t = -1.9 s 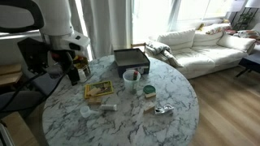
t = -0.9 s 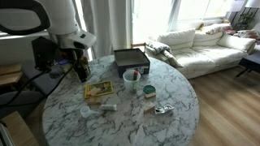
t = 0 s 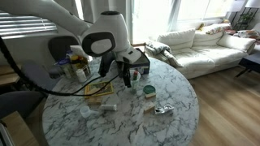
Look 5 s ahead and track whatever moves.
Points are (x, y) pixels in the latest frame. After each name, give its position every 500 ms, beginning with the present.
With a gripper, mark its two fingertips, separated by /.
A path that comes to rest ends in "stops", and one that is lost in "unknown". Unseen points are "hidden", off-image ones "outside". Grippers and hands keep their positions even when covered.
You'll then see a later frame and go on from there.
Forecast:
translucent plastic cup: (132, 81) (132, 81) (132, 81) (129, 80) (121, 77) (113, 74) (103, 74) (103, 76) (104, 78) stops
green bottle with red cap: (134, 83) (134, 83) (134, 83) (131, 82) (121, 79) (112, 77) (103, 76) (103, 78) (103, 80) stops
gripper: (129, 87)/(128, 76) (130, 88)/(130, 81) (128, 86)/(129, 77) (125, 86)/(126, 81) (120, 82)/(120, 82) (111, 76)/(111, 76) (100, 76)/(100, 75) (103, 78)/(103, 78) (103, 81)/(103, 80) (104, 81)/(104, 75) (106, 80)/(105, 71)

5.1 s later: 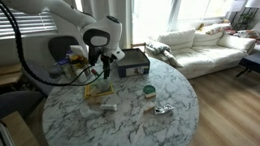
green bottle with red cap: (101, 80) (101, 80) (101, 80) (101, 80) (101, 80) (100, 77) (96, 70) (92, 62) (97, 60) (105, 70) (112, 82)
gripper: (105, 79)/(104, 70) (99, 77)/(98, 70) (95, 76)/(95, 69) (96, 76)/(96, 71) (96, 75)/(96, 72) (96, 72)/(96, 69) (91, 63)/(91, 61) (89, 56)/(89, 53) (93, 51)/(93, 48) (103, 65)/(104, 62) (111, 79)/(113, 75)

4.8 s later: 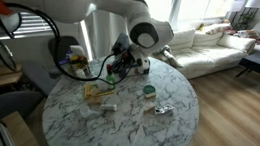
green bottle with red cap: (110, 79) (115, 88) stops
gripper: (109, 73)/(110, 70) (113, 83)/(115, 80) (114, 84)/(116, 80) (114, 81)/(119, 73) (110, 64)/(111, 55) (85, 48)/(82, 41) (79, 49)/(75, 41) (68, 46)/(61, 38) (59, 49)/(50, 41) (61, 48)/(51, 40) (65, 51)/(55, 44)

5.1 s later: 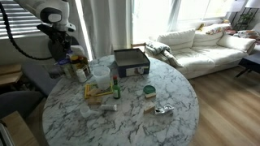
gripper: (64, 52)/(55, 45) (64, 54)/(53, 49) (65, 57)/(56, 51) (65, 60)/(56, 55) (62, 62)/(55, 57) (64, 63)/(56, 59) (64, 64)/(57, 61) (64, 65)/(58, 62) (65, 66)/(58, 62) (66, 66)/(59, 62) (67, 65)/(61, 62)

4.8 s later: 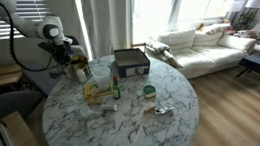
gripper: (67, 65)/(60, 62) (68, 65)/(61, 62) (69, 65)/(62, 61) (67, 65)/(61, 61) (67, 63)/(60, 59) (67, 62)/(60, 60) (66, 60)/(60, 58) (67, 62)/(62, 60) (67, 62)/(63, 60) (68, 63)/(64, 61) (69, 61)/(65, 59)

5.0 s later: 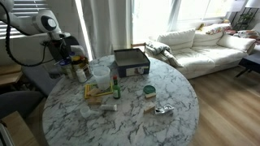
gripper: (69, 61)/(65, 59) (70, 62)/(66, 60) (68, 59)/(64, 57) (64, 61)/(59, 57) (65, 63)/(59, 59) (65, 62)/(58, 59) (63, 64)/(57, 61) (63, 65)/(56, 62) (64, 65)/(58, 62) (66, 66)/(60, 63) (67, 66)/(61, 63)

